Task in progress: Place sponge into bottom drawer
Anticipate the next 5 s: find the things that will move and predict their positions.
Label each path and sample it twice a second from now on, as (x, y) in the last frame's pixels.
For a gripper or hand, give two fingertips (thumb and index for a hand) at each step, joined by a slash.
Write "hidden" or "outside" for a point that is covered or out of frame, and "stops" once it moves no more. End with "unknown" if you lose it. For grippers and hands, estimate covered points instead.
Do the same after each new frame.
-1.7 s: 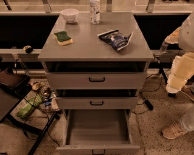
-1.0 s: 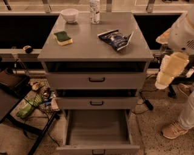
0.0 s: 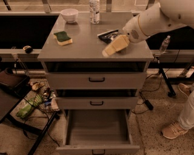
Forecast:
green and yellow sponge: (63, 38) (63, 38) (63, 38) (63, 38) (63, 38) (63, 38) (63, 38) (63, 38) (63, 38) (62, 37) (66, 34)
robot gripper with yellow fingers: (105, 54)/(120, 31) (88, 45)/(106, 25) (72, 37)/(91, 19) (69, 37)/(89, 19) (65, 38)/(83, 21) (57, 37)/(72, 22) (54, 40)/(67, 25) (57, 41)/(66, 28) (57, 41)/(63, 32) (58, 41)/(62, 35) (63, 39)/(66, 33)

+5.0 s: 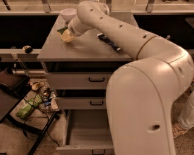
green and yellow sponge: (66, 34) (83, 41) (97, 58) (106, 75) (109, 84) (107, 84) (102, 96) (99, 110) (98, 121) (97, 124) (98, 125)
robot gripper with yellow fingers: (63, 39)/(66, 33) (80, 47)/(83, 40) (94, 65)/(97, 56) (103, 82)/(106, 74) (106, 91)/(110, 82) (105, 91)/(108, 83) (100, 102)/(103, 94) (97, 116)/(100, 109) (96, 126)/(99, 120) (95, 129)/(97, 123) (96, 130)/(99, 124)

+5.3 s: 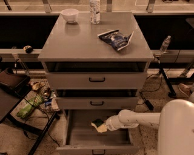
green and yellow sponge: (99, 125) (101, 130) (102, 130) (102, 128) (102, 126) (105, 129) stops
robot gripper with yellow fingers: (98, 130)/(100, 124) (100, 135)/(102, 129) (101, 135)/(103, 129) (101, 132)/(103, 127) (102, 130)/(103, 125) (100, 132)/(106, 122) (101, 134)/(112, 120) (107, 138)/(115, 120) (113, 140)/(122, 119) (117, 146)/(126, 122) (119, 154)/(131, 129)
human hand: outside outside outside outside (192, 80)/(191, 76) (190, 81)/(190, 77) (191, 81)/(190, 76) (191, 82)/(190, 77) (192, 85)/(191, 81) (190, 87)/(189, 84) (190, 87)/(190, 84)

